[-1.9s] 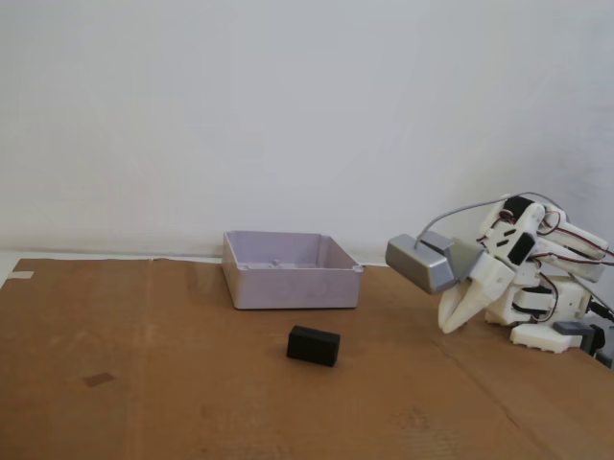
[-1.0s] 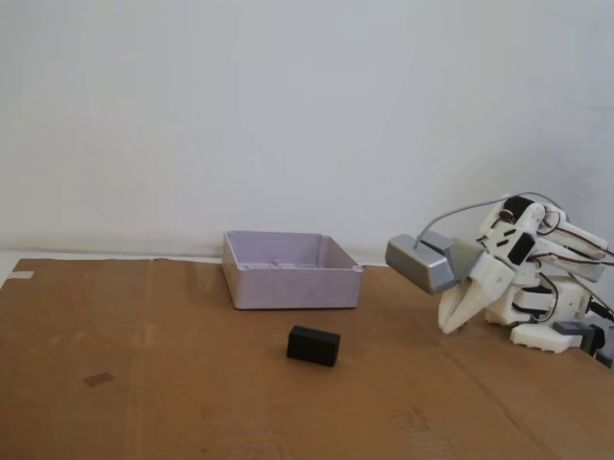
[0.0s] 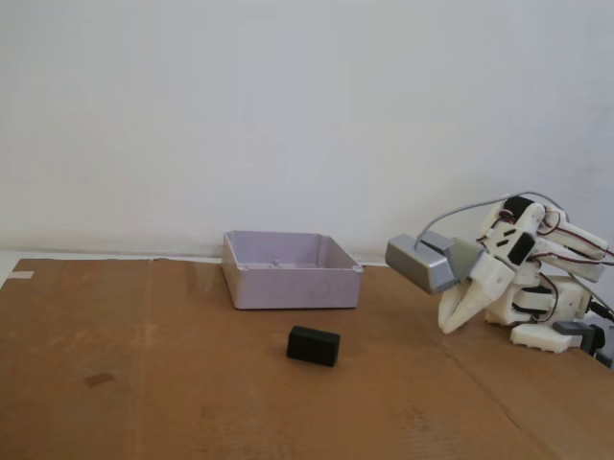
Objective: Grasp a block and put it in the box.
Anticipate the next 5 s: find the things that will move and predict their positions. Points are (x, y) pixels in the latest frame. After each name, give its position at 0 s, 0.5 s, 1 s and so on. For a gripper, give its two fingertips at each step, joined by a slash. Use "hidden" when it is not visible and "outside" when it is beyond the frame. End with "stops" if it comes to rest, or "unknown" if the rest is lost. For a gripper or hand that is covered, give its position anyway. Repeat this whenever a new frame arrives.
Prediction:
gripper: (440, 328)/(440, 328) (440, 328)/(440, 328) (440, 328)/(440, 328) (440, 326)/(440, 326) (442, 322)/(442, 322) (445, 319)/(445, 319) (446, 308)/(446, 308) (436, 293)/(436, 293) (409, 281)/(409, 281) (390, 284)/(390, 284) (372, 285)/(372, 285)

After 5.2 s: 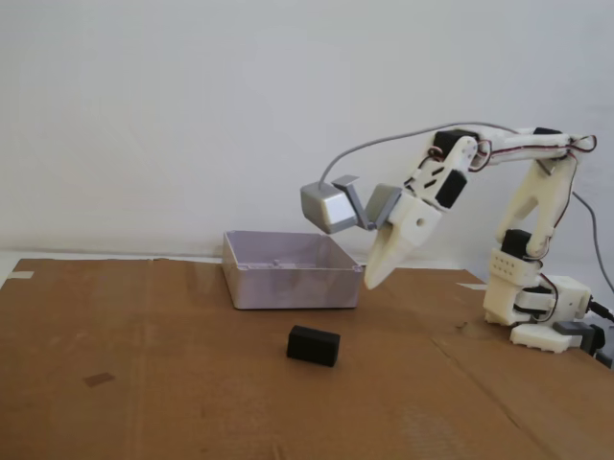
gripper: (364, 283)/(364, 283) (346, 286)/(346, 286) (334, 291)/(334, 291) (333, 290)/(333, 290) (327, 286)/(327, 286) (332, 313)/(332, 313) (333, 313)/(333, 313) (321, 311)/(295, 292) (320, 310)/(287, 285) (316, 325)/(282, 301) (313, 325)/(280, 300)

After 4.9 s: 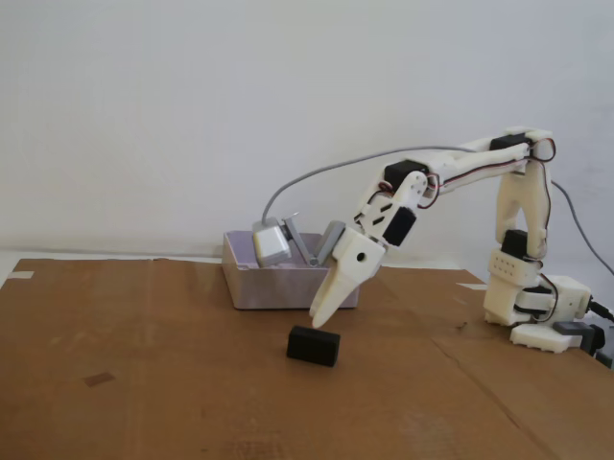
gripper: (313, 325)/(280, 300) (315, 336)/(281, 312) (316, 347)/(282, 324) (313, 357)/(279, 334) (310, 358)/(276, 335) (308, 359)/(274, 336) (308, 359)/(274, 336) (307, 360)/(290, 348) (310, 361)/(297, 352) stops

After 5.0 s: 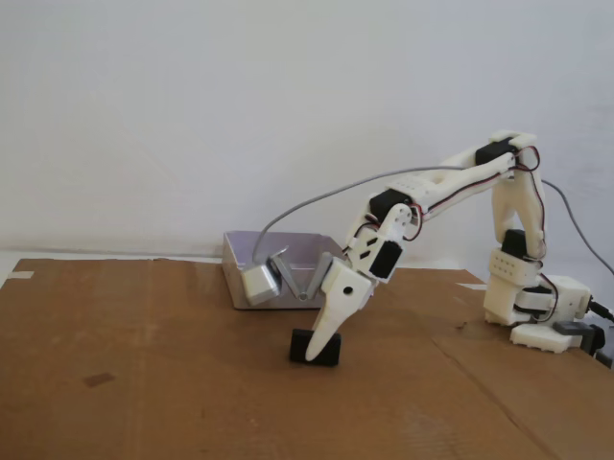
black block: (315, 348) (316, 348) (317, 339) (309, 296) (294, 243) (288, 213) (291, 199) (302, 216) (310, 232) (306, 242) (301, 251)
gripper: (310, 360)/(297, 352) (310, 360)/(298, 352) (309, 351)/(297, 342) (299, 304)/(288, 294) (284, 245)/(275, 234) (277, 213)/(270, 201) (280, 200)/(275, 190) (294, 221)/(288, 212) (296, 227)/(290, 218) (303, 255)/(295, 247) (291, 259)/(283, 251)

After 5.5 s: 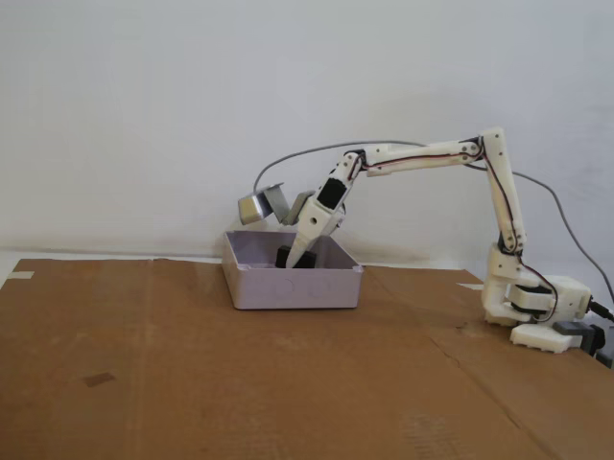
gripper: (287, 266)/(280, 258) (287, 266)/(280, 258) (287, 266)/(275, 254) (287, 266)/(274, 254) (286, 267)/(263, 246) (282, 262)/(260, 240) (277, 233)/(256, 208) (277, 195)/(259, 165) (285, 176)/(281, 169) (289, 167)/(289, 167) (289, 169)/(289, 169)

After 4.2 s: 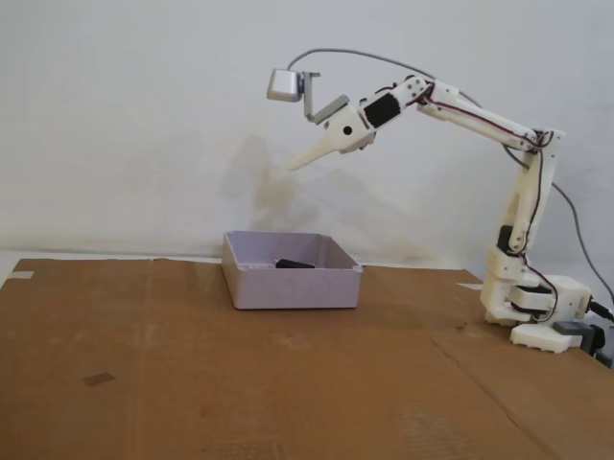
gripper: (289, 166)/(289, 166) (289, 169)/(289, 169) (289, 169)/(289, 169) (304, 150)/(304, 150) (334, 166)/(334, 166) (362, 182)/(362, 182) (386, 210)/(386, 210) (396, 235)/(396, 235) (398, 256)/(398, 255) (401, 280)/(401, 280) (402, 289)/(402, 289)

